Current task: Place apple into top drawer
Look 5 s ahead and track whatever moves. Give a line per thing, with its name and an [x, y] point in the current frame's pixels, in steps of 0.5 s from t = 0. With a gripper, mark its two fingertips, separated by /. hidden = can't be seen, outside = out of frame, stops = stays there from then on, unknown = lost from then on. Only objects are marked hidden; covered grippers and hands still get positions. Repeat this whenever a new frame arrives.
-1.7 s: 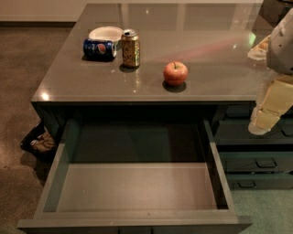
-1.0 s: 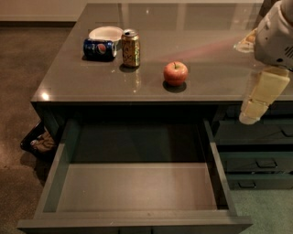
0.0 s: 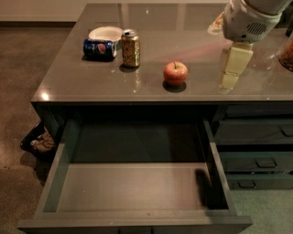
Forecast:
robot gripper: [224, 91]/[210, 31] [216, 87]/[200, 31] [207, 83]/[190, 31] [199, 91]/[182, 42] [192, 87]/[174, 40] [186, 86]/[169, 40] [184, 89]/[167, 46] [184, 93]/[167, 51] [180, 91]/[167, 56] [176, 87]/[168, 62] [176, 85]/[168, 64]

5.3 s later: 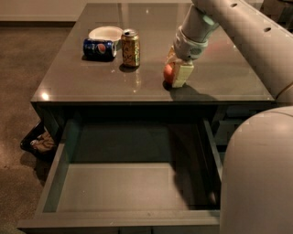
red apple: [175, 73] [175, 72] [180, 61] [188, 52] [193, 54] [197, 56] [205, 61] [200, 72] [199, 85] [197, 104] [190, 135]
robot gripper: [176, 85]/[168, 64] [175, 84]/[168, 63] [181, 74]/[172, 52] [188, 67]/[178, 42] [194, 70]/[182, 44] [200, 73]/[186, 45] [206, 79]/[192, 49] [202, 91]/[186, 59] [200, 105]/[185, 71] [198, 124]/[184, 90] [191, 153]/[179, 123]

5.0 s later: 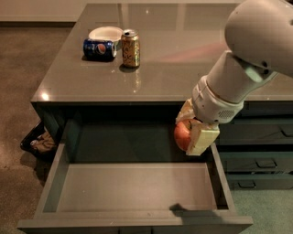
red apple: [190, 135] [189, 136] [180, 142] [171, 146] [170, 145] [167, 149] [161, 159] [158, 167] [155, 175] stops
robot gripper: [191, 153]/[179, 123] [190, 154]/[178, 124] [179, 159]/[171, 131] [170, 161]/[163, 134] [168, 161]/[162, 134] [165, 165]/[160, 138] [159, 175]/[155, 149] [156, 183]/[153, 157] [153, 191]/[150, 165] stops

